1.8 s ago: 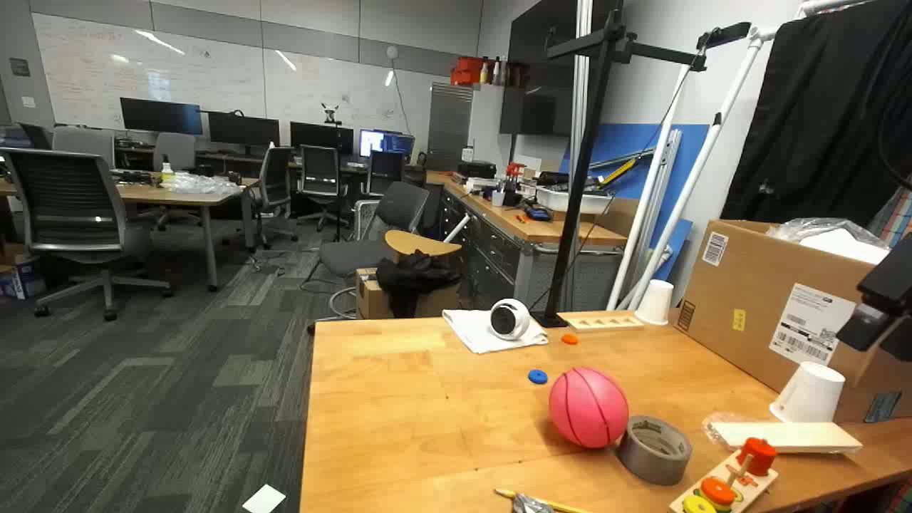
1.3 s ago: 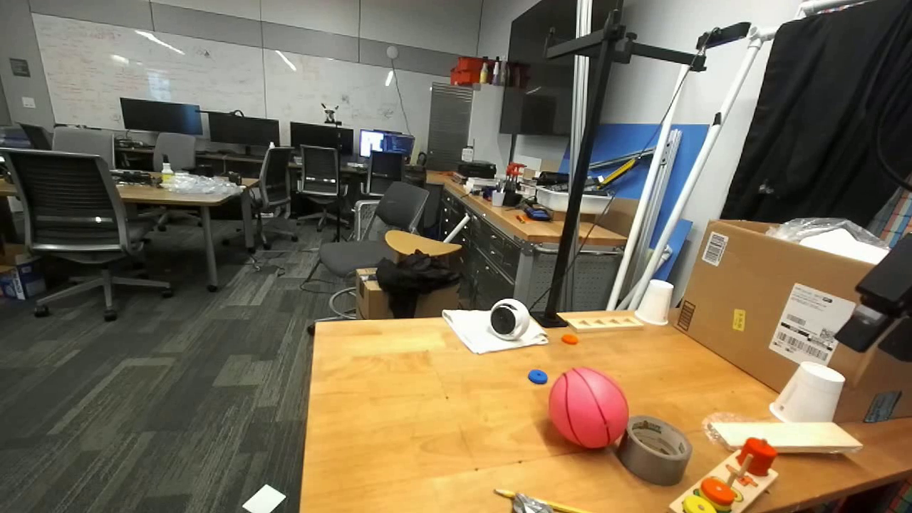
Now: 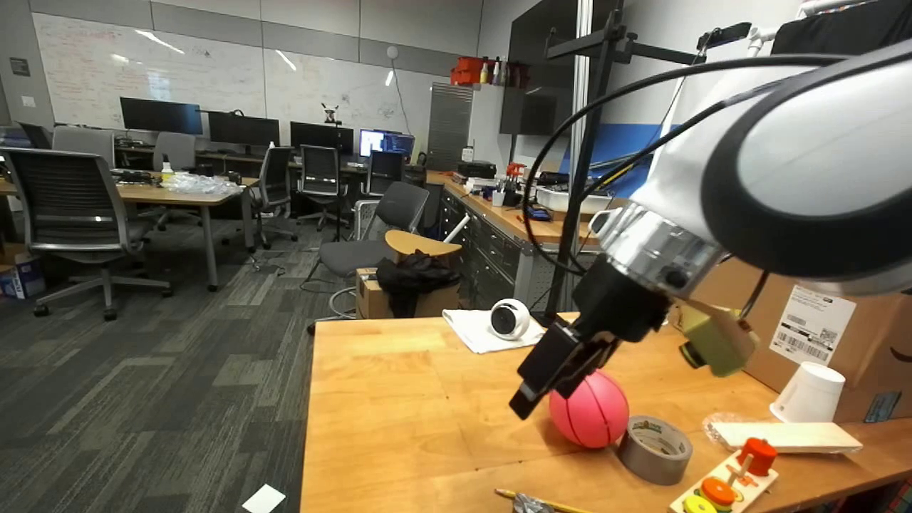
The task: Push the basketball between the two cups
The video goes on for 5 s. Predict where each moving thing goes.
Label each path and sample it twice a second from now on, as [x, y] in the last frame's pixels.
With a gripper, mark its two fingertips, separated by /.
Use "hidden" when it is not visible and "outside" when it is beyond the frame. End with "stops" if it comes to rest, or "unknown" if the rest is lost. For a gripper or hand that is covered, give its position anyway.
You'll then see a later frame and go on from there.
pink basketball: [589, 408] [589, 408] [603, 398] [626, 383] [641, 376] [633, 383] [603, 398] [580, 418] [605, 406] [606, 389] [593, 384]
gray duct tape roll: [654, 450] [654, 450] [662, 450] [668, 450] [668, 450] [668, 450] [668, 450] [669, 450] [678, 452] stops
gripper: [559, 392]/[520, 412] [511, 431]/[474, 453] [558, 433]/[526, 450] [646, 339]/[624, 361] [678, 283]/[648, 311] [632, 379]/[595, 402] [562, 421]/[521, 440] [512, 433]/[474, 453] [572, 404]/[546, 426] [624, 280]/[608, 308] [579, 299]/[554, 329]

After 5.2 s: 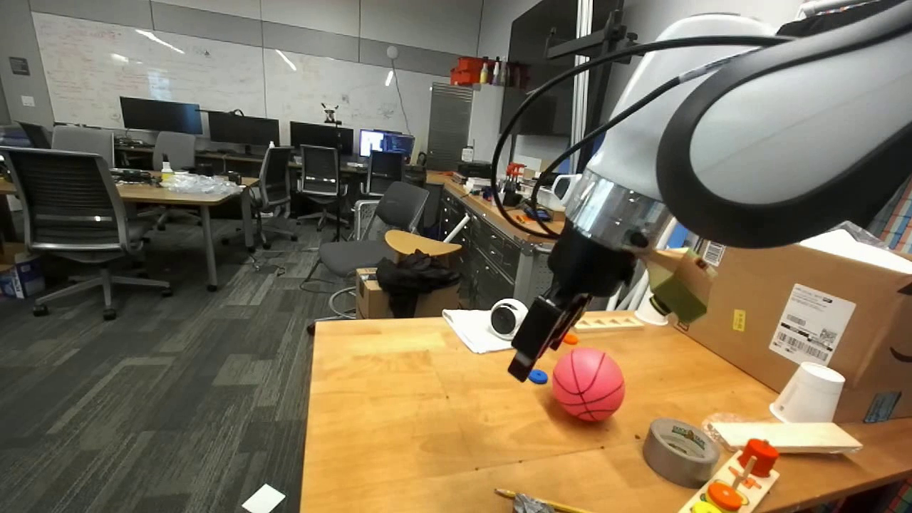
pink basketball: [589, 385] [584, 408] [587, 425] [618, 388] [633, 383] [629, 390] [611, 392] [602, 392] [594, 392] [587, 396] [583, 407]
gripper: [549, 343]/[519, 372] [510, 422]/[476, 451] [549, 445]/[523, 472] [616, 302]/[604, 335] [611, 291]/[598, 332] [601, 393]/[577, 429] [583, 448]/[552, 466] [545, 429]/[519, 431] [579, 398]/[558, 400] [625, 299]/[609, 318] [592, 338]/[569, 373]

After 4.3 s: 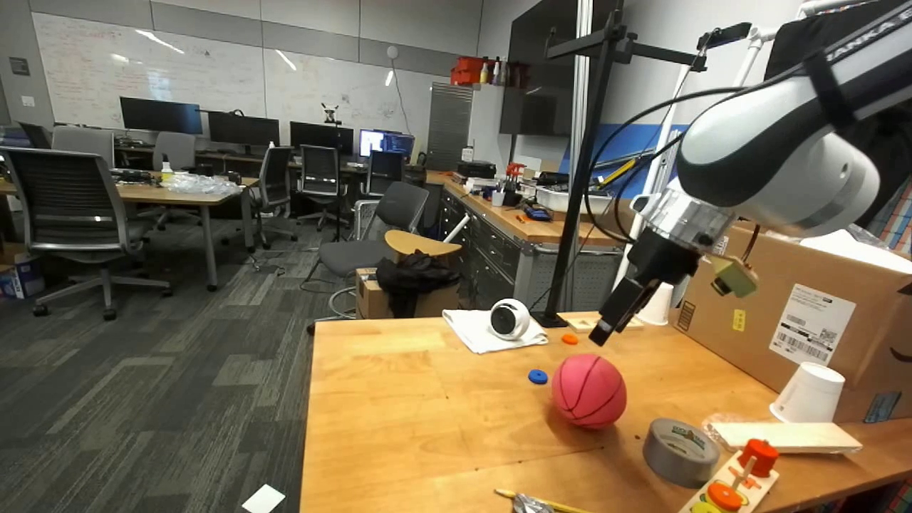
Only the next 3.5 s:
pink basketball: [589, 392] [584, 403] [580, 414] [586, 415] [613, 393] [640, 371] [667, 356] [695, 348]
gripper: [614, 330]/[597, 343] [611, 306]/[590, 336] [546, 408]/[517, 450] [514, 484]/outside [577, 429]/[551, 453] [662, 291]/[644, 320] [647, 299]/[631, 332] [611, 376]/[592, 412]

